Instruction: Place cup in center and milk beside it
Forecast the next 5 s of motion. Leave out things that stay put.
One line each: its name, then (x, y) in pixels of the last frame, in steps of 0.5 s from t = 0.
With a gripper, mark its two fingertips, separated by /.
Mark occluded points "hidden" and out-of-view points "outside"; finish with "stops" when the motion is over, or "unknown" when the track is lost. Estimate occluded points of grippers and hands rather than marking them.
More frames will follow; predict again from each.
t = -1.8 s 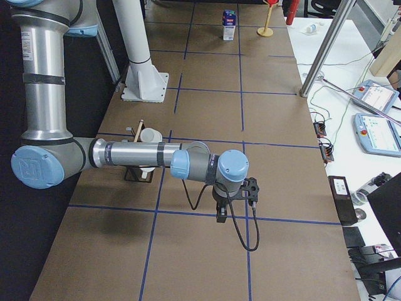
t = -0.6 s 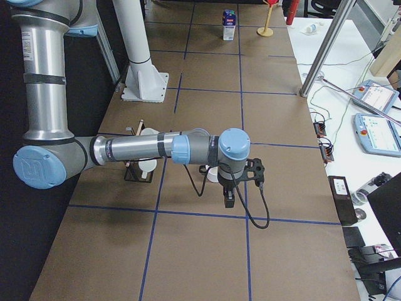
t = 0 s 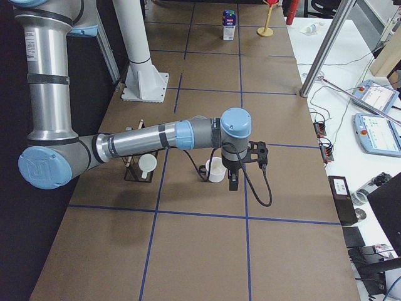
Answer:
white cup with dark handle: (215, 170) (215, 170) (215, 170) (215, 170) (215, 170) (215, 170) (219, 159) (226, 140) (233, 109) (231, 98) (228, 87)
robot's right gripper: (231, 166)/(232, 187) (225, 159)/(224, 179) (219, 159)/(218, 177) (218, 164)/(217, 181) (217, 166)/(216, 183) (216, 168)/(215, 182) (217, 172)/(217, 173) (226, 147)/(225, 148) (232, 109)/(231, 110) (229, 89)/(229, 90) (225, 89)/(224, 89)

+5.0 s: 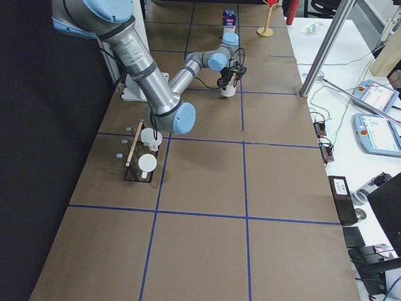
robot's left gripper: outside outside outside outside outside outside outside/(231, 3) (228, 6)/(229, 11) (229, 9)/(231, 15) (230, 10)/(231, 16) (229, 13)/(231, 18)
robot's right gripper: (225, 89)/(224, 89) (223, 88)/(222, 89) (222, 88)/(221, 89) (224, 85)/(220, 91) (229, 80)/(222, 90) (232, 80)/(224, 90) (232, 81)/(225, 92) (236, 80)/(229, 91) (236, 81)/(230, 93) stops

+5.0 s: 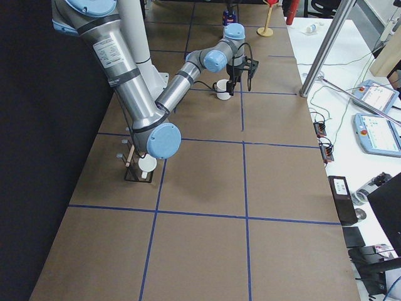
blue and white milk carton: (229, 25) (229, 25) (228, 29) (227, 35) (226, 41) (227, 55) (227, 63) (228, 68) (228, 73) stops
robot's left gripper: (229, 13)/(231, 18) (230, 15)/(230, 18) (230, 12)/(230, 15) (234, 9)/(234, 12) (227, 30)/(228, 33) (228, 44)/(229, 47) (229, 52)/(229, 56) (231, 59)/(231, 62) (231, 58)/(232, 63) (231, 54)/(232, 62) (229, 43)/(230, 51)
robot's right gripper: (238, 82)/(232, 95) (238, 82)/(232, 95) (239, 82)/(233, 94) (238, 93)/(234, 107) (237, 118)/(237, 134) (236, 132)/(238, 149) stops

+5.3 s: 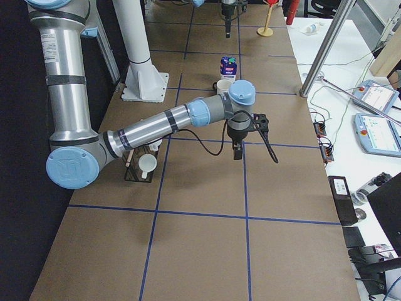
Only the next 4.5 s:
robot's left gripper: (229, 30)/(229, 37) (231, 9)/(229, 15) outside/(227, 5) outside/(227, 4) outside stops
robot's right gripper: (234, 140)/(236, 159) (225, 173)/(228, 194) (224, 183)/(226, 205) (223, 187)/(225, 210) (224, 186)/(224, 209) (223, 187)/(224, 209) (222, 191)/(222, 214) stops

